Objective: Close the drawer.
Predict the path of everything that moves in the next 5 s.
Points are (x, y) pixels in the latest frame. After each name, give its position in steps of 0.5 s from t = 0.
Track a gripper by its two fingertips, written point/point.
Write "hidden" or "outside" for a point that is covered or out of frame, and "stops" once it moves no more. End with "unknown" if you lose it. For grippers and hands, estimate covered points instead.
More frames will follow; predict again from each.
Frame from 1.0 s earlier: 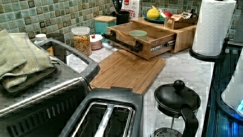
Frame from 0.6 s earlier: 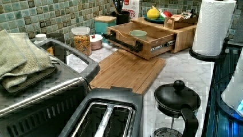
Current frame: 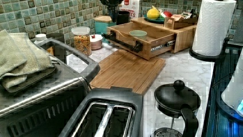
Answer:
wooden drawer with black handle: (140, 39) (140, 39) (140, 39) (140, 39) (140, 39) (140, 39) (141, 39) (145, 38) (149, 36) (155, 34) (160, 33)
small light green bowl: (138, 36) (138, 36) (138, 36) (138, 36) (138, 36) (138, 36) (139, 36) (143, 35) (147, 33) hidden hidden
black robot gripper: (113, 22)/(115, 22) (110, 37)/(112, 37) (107, 42)/(108, 43) (106, 43)/(108, 44) (108, 47)/(110, 47) (112, 49)/(114, 49) (116, 49)/(118, 49) (121, 46)/(123, 46) (126, 44)/(128, 44) (132, 41)/(134, 41) (137, 39)/(139, 40)

